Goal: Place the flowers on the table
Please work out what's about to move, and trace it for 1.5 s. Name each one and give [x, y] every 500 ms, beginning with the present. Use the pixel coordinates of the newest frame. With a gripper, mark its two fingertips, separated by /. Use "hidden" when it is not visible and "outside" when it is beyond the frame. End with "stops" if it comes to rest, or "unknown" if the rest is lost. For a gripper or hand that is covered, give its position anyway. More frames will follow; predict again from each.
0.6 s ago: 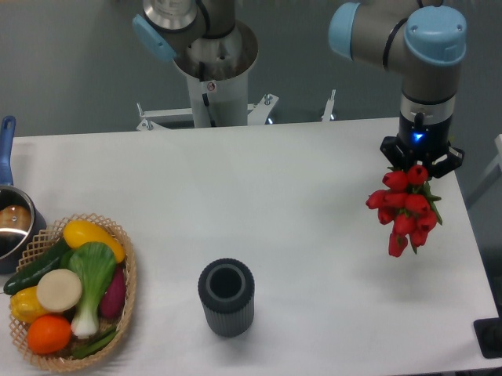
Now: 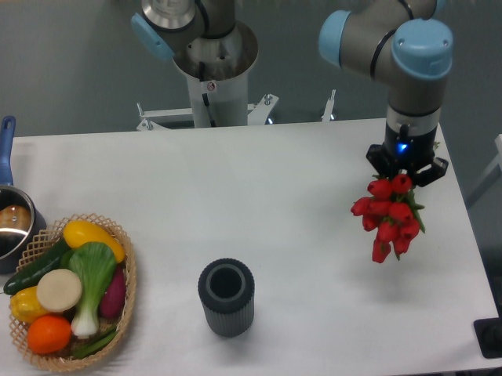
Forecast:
bunch of red tulips: [390, 214] [354, 230] [325, 233] [308, 235]
black robot gripper: [400, 183]/[411, 186] [365, 208]/[376, 211] [335, 207]/[369, 220] [319, 207]/[365, 225]

